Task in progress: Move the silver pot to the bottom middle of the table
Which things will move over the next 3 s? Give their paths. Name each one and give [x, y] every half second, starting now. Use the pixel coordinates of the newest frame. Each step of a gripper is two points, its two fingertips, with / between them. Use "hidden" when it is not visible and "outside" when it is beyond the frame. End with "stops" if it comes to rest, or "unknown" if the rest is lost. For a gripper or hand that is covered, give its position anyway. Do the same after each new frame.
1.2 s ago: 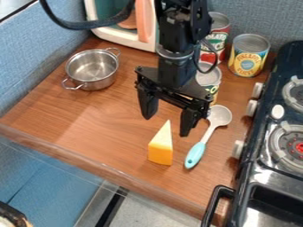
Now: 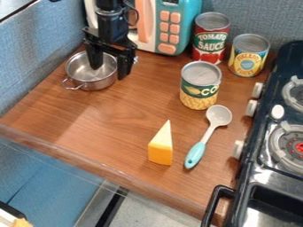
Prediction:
silver pot: [92, 70] [91, 70] [87, 70] [84, 70] [89, 82] [98, 97] [106, 112]
black robot gripper: [96, 68]/[120, 79] [97, 74]/[119, 84] [99, 76]/[113, 83] [100, 77]/[107, 83] [105, 89]/[114, 96] [109, 104]/[124, 113] [114, 119]/[134, 129]

